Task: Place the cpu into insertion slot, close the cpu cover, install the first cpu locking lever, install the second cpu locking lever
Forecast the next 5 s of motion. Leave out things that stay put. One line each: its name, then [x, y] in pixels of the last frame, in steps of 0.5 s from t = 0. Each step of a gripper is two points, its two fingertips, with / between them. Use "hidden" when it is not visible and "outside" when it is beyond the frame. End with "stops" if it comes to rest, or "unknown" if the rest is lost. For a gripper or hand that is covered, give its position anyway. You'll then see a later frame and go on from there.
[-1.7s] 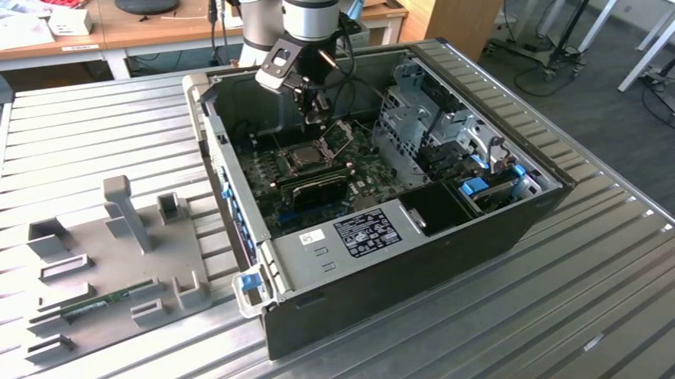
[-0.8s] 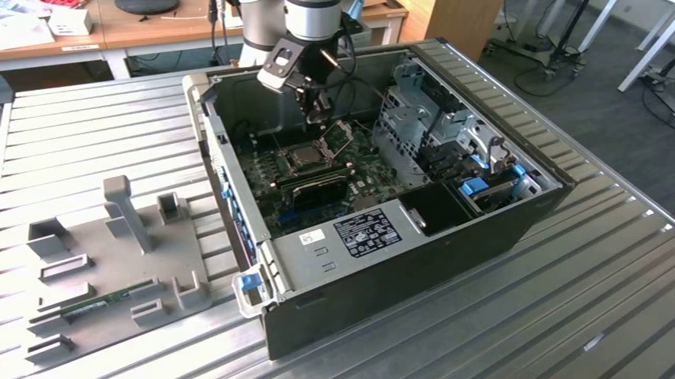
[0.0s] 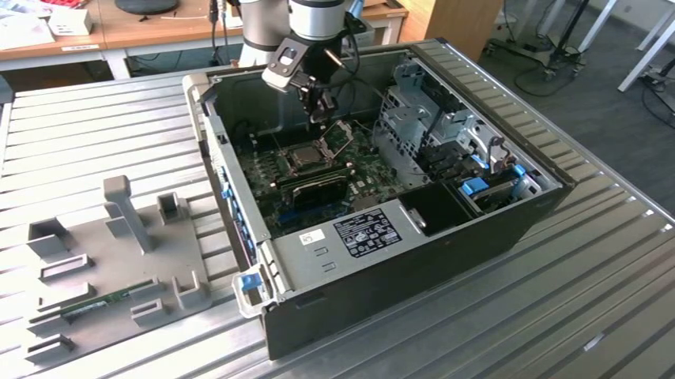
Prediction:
gripper: [316, 130]/[316, 130] [317, 129]/[317, 129] [317, 129]/[317, 129] [319, 129]/[319, 129] [323, 128]/[323, 128] [329, 126]/[329, 126] [334, 125]/[334, 125] [338, 124]/[338, 124] stops

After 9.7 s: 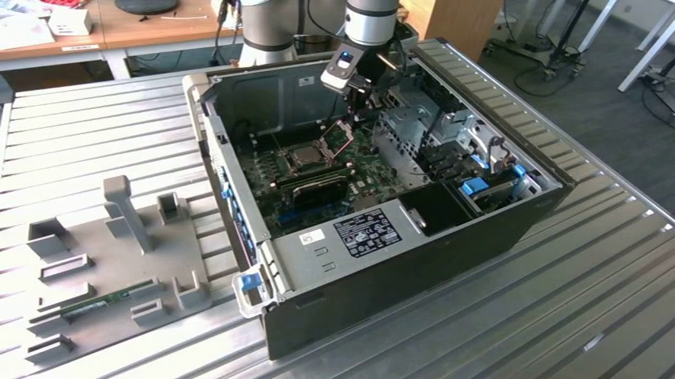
metal CPU socket cover: [336, 139] [336, 139] [336, 139] [336, 139] [334, 138] [331, 137] [327, 137] [324, 137] stops
gripper: [356, 126]/[356, 126] [356, 126]/[356, 126] [356, 126]/[356, 126] [355, 126]/[355, 126] [351, 127]/[351, 127] [345, 129]/[345, 129] [339, 131]/[339, 131] stops

